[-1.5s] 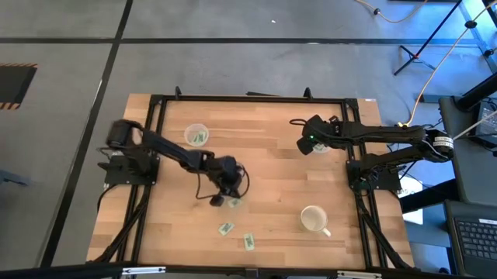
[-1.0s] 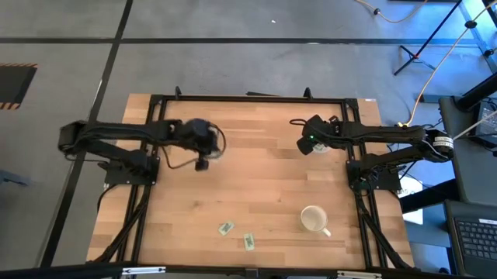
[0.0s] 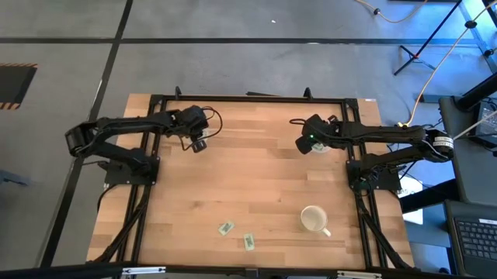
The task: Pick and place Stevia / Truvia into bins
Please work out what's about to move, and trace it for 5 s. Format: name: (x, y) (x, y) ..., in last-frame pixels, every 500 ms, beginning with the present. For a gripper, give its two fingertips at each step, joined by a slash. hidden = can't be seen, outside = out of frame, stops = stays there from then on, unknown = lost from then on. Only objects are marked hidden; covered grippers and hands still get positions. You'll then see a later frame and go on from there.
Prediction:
green and white sweetener packet: (226, 228) (226, 228) (226, 228) (226, 228) (226, 228) (227, 228) (228, 228) (222, 197) (210, 154) (199, 135) (199, 136)
robot's left gripper: (202, 132)/(202, 132) (201, 125)/(202, 129) (228, 167)/(225, 173) (232, 203)/(228, 208) (233, 219)/(229, 224) (232, 221)/(230, 225) (231, 221)/(230, 223) (227, 206)/(226, 206) (206, 143)/(206, 143) (196, 127)/(196, 127) (196, 130)/(196, 131)

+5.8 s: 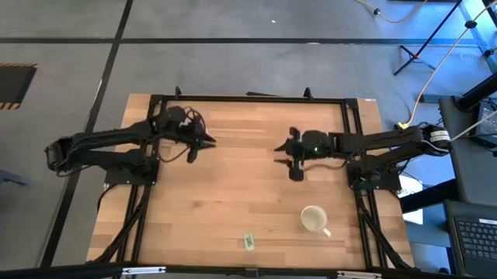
robot's left gripper: (216, 141)/(215, 145) (218, 165)/(217, 168) stops
robot's right gripper: (274, 159)/(274, 150) (259, 196)/(257, 186) (251, 230)/(245, 222) (248, 240)/(243, 233) (247, 238)/(244, 233) (246, 236)/(245, 234) (250, 228)/(249, 227) (251, 225)/(251, 225) (251, 228)/(249, 224) (250, 235)/(247, 229) (251, 235)/(248, 228)

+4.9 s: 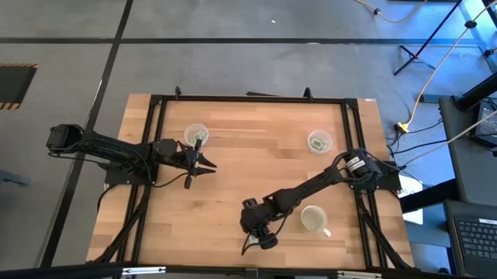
green and white sweetener packet: (253, 236) (254, 235) (255, 228) (266, 196) (301, 147) (316, 139) stops
robot's left gripper: (217, 167)/(216, 171) (217, 167)/(216, 171) (217, 167)/(216, 171) (217, 167)/(216, 171) (217, 167)/(216, 171) (217, 165)/(217, 168) (218, 161)/(217, 165) (218, 161)/(217, 165) (216, 151)/(216, 154) (204, 128)/(205, 131) (192, 122)/(193, 125)
robot's right gripper: (250, 236)/(247, 228) (252, 231)/(250, 228) (250, 228)/(250, 228) (263, 188)/(263, 188) (306, 142)/(306, 142) (323, 137)/(323, 137) (321, 142)/(321, 142) (320, 142)/(322, 141) (314, 136)/(318, 133) (318, 132)/(322, 128) (322, 133)/(325, 129)

